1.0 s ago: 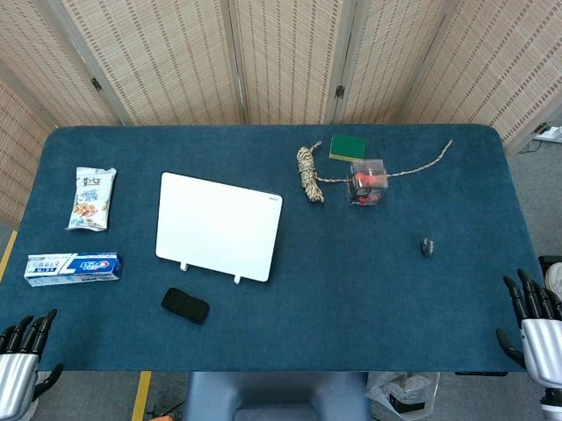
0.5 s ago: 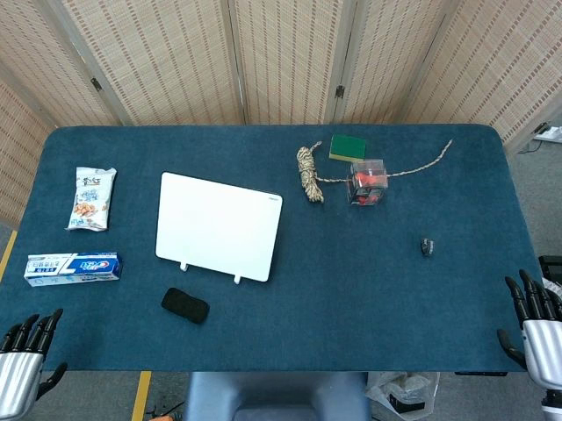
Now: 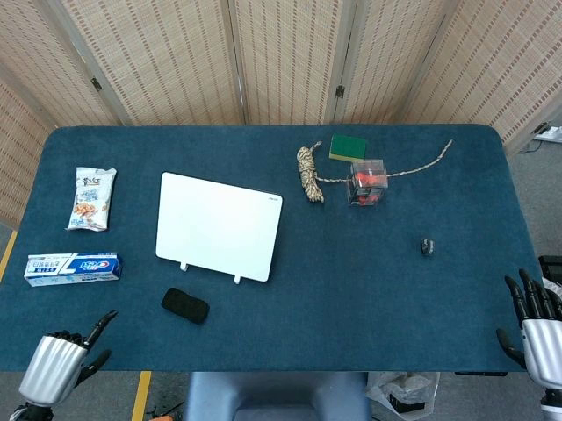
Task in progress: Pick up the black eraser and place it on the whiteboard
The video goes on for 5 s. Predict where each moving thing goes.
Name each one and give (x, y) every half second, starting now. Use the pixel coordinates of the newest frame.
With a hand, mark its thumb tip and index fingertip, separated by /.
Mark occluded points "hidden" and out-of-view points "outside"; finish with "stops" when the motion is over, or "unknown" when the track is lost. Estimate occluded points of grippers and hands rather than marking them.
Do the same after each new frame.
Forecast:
black eraser: (185, 305) (185, 305) (185, 305) (185, 305) (185, 305) (185, 307) (182, 303) (179, 272) (207, 251) (231, 235) (233, 225)
left robot hand: (108, 352)/(115, 312) (156, 341)/(168, 303) (168, 328)/(186, 293) (174, 322)/(195, 289) (174, 320)/(192, 289) (175, 318)/(189, 289) (172, 314)/(186, 285) (169, 285)/(177, 259) (195, 265)/(204, 240) (221, 249)/(233, 225) (224, 239)/(234, 213)
right robot hand: (499, 330)/(507, 277) (501, 329)/(508, 276) (501, 330)/(510, 276) (503, 330)/(511, 277) (502, 329)/(510, 276) (501, 329)/(509, 276) (501, 329)/(509, 276) (499, 329)/(507, 277) (503, 330)/(512, 276) (508, 333)/(518, 278) (508, 333)/(518, 280)

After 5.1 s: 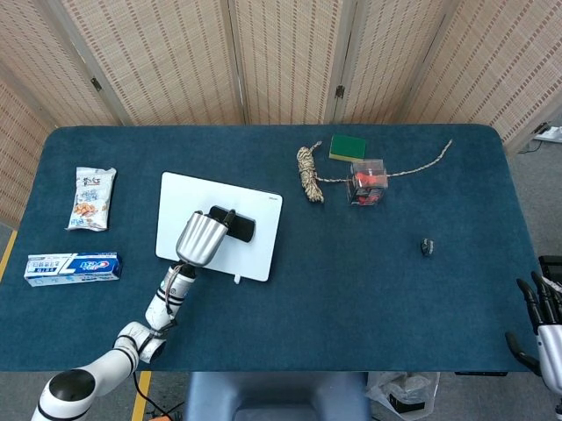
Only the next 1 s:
left robot hand: (223, 237)/(234, 211) (222, 249)/(239, 217) (162, 306)/(173, 266)

